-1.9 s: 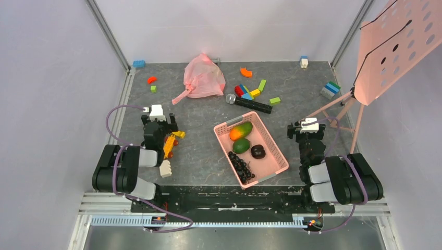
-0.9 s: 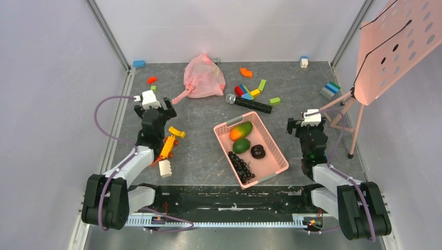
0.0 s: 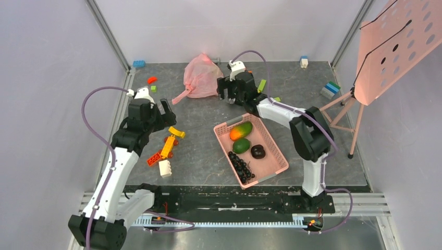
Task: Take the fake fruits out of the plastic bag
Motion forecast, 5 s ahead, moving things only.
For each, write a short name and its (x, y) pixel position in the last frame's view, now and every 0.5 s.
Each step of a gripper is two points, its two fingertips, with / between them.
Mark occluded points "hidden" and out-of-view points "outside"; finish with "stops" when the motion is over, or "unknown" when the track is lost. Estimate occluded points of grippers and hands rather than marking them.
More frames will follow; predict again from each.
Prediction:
pink plastic bag: (203, 79) (203, 79) (200, 81) (205, 95) (209, 103) (209, 104) (209, 104) (207, 103) (203, 110) (204, 120) (200, 128)
robot's left gripper: (155, 122)/(174, 116) (154, 129)/(174, 125) (154, 129)/(174, 125) (152, 128)/(172, 123) (151, 128)/(171, 124) (150, 128)/(170, 124) (150, 128)/(170, 124) (150, 128)/(170, 124) (152, 128)/(172, 123) (162, 129)/(178, 121) (176, 130)/(189, 120)
robot's right gripper: (218, 90)/(235, 84) (204, 94)/(218, 90) (208, 92)/(208, 92) (214, 92)/(214, 92) (221, 105)/(233, 97) (198, 112)/(209, 109) (197, 110)/(213, 109) (206, 108)/(207, 108) (196, 99)/(196, 99) (205, 116)/(208, 114) (227, 106)/(243, 99)

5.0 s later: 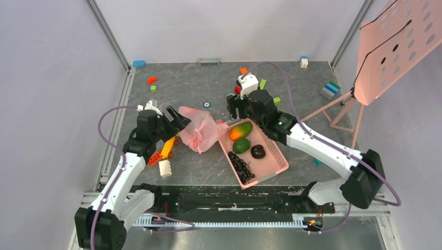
pink plastic bag: (200, 128) (200, 128) (200, 128) (200, 127) (201, 123) (202, 125) (200, 132) (196, 134) (197, 135) (201, 137) (202, 138)
robot's left gripper: (176, 130)/(189, 120) (170, 143)/(182, 132) (175, 145)/(185, 134) (183, 136)/(186, 131) (181, 116)/(181, 116) (187, 113)/(187, 113) (185, 120)/(185, 120) (185, 122)/(185, 122) (186, 123)/(186, 123) (178, 120)/(178, 120) (169, 124)/(169, 124)
robot's right gripper: (228, 106)/(244, 99) (235, 112)/(252, 105) (237, 117)/(253, 110) (238, 119)/(255, 113) (241, 125)/(255, 114) (216, 151)/(224, 137) (197, 157)/(205, 140) (193, 147)/(200, 136) (206, 132)/(207, 132) (233, 123)/(233, 123) (246, 123)/(249, 122)

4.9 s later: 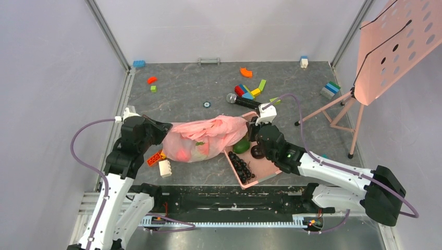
robot's left gripper: (170, 124)/(170, 124) (171, 122)/(171, 122) (172, 121)/(172, 121) (172, 120)/(172, 120) (169, 123)/(169, 123) (163, 128)/(173, 121) (177, 115)/(191, 119) (178, 121)/(194, 138) (178, 117)/(197, 129) (187, 128)/(205, 141) (201, 145)/(216, 161)
robot's right gripper: (247, 122)/(248, 122) (222, 125)/(237, 110) (207, 138)/(216, 123) (210, 135)/(212, 132) (230, 126)/(231, 126) (241, 128)/(241, 128) (229, 127)/(230, 127) (224, 125)/(225, 124) (223, 125)/(224, 125) (222, 126)/(222, 125) (220, 122)/(221, 122)

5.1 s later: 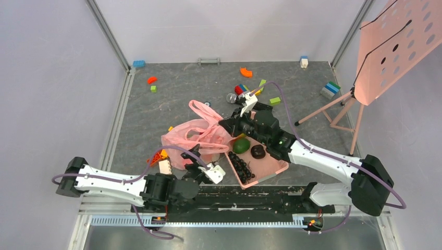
pink plastic bag: (196, 140) (195, 138) (195, 138) (195, 136) (195, 137) (195, 137) (200, 142) (200, 142) (200, 137) (194, 113) (199, 98)
robot's left gripper: (199, 144)/(214, 160) (193, 139)/(209, 152) (196, 133)/(211, 147) (202, 136)/(215, 154) (199, 136)/(211, 152) (198, 132)/(202, 136) (168, 111)/(168, 111) (168, 114)/(168, 114) (168, 114)/(168, 114) (160, 76)/(160, 76) (167, 82)/(167, 82)
robot's right gripper: (220, 121)/(220, 121) (213, 119)/(213, 119) (213, 121)/(213, 120) (213, 117)/(214, 117) (213, 118)/(214, 117) (214, 118)/(215, 118) (221, 117)/(225, 114) (206, 109)/(219, 93) (200, 112)/(204, 107) (191, 60)/(191, 60) (205, 78)/(206, 78)

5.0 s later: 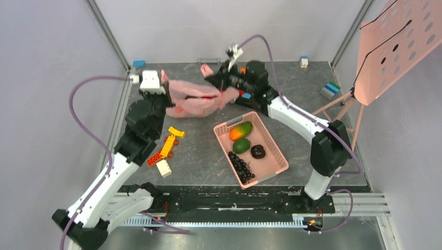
pink plastic bag: (199, 97) (204, 115) (205, 119) (203, 121) (203, 121) (203, 120) (203, 120) stops
robot's left gripper: (167, 81)/(167, 81) (163, 112)/(163, 112) (170, 121)/(170, 121) (170, 124)/(170, 124) (170, 124)/(170, 124) (169, 124)/(169, 124) (167, 125)/(167, 125) (167, 125)/(167, 125) (163, 126)/(163, 126) (160, 130)/(160, 130) (165, 129)/(165, 129)
robot's right gripper: (205, 77)/(205, 77) (240, 106)/(244, 104) (233, 91)/(244, 83) (200, 119)/(204, 116) (194, 128)/(202, 122) (181, 109)/(182, 108) (195, 133)/(196, 132) (195, 131)/(196, 130) (206, 118)/(210, 116) (217, 102)/(230, 98) (201, 126)/(207, 119)

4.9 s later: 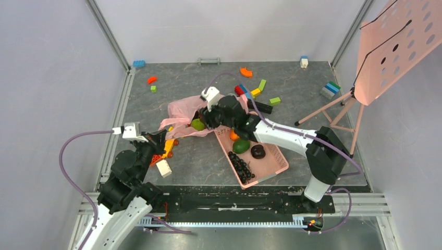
pink plastic bag: (203, 116) (203, 117) (203, 119) (203, 119) (200, 115) (196, 113) (196, 113) (196, 116) (197, 126) stops
light green fake fruit: (198, 124) (197, 125) (197, 125) (196, 125) (193, 121) (190, 120) (189, 123) (189, 126) (192, 135) stops
large red fake fruit: (207, 116) (206, 117) (206, 119) (205, 119) (201, 114) (196, 112) (197, 112) (197, 117) (199, 126) stops
small red fake fruit: hidden hidden hidden (186, 124) (184, 121) (182, 119) hidden (178, 128) (181, 134) stops
yellow and orange toy car: (168, 146) (168, 146) (168, 146) (168, 146) (168, 146) (168, 146) (168, 146) (168, 146) (165, 155) stops
robot's left gripper: (165, 129)/(165, 129) (166, 129)/(166, 129) (165, 132)/(165, 132) (167, 132)/(167, 132) (172, 131)/(172, 131) (174, 132)/(174, 132) (175, 132)/(175, 132) (174, 135)/(174, 135) (170, 134)/(177, 135) (165, 131)/(180, 132) (171, 123)/(180, 124)
robot's right gripper: (202, 118)/(209, 111) (209, 145)/(212, 139) (196, 127)/(205, 117) (200, 118)/(216, 110) (194, 112)/(211, 105) (190, 109)/(202, 104) (201, 111)/(209, 106) (199, 110)/(206, 106) (198, 124)/(203, 118) (200, 128)/(206, 122) (201, 131)/(207, 125)

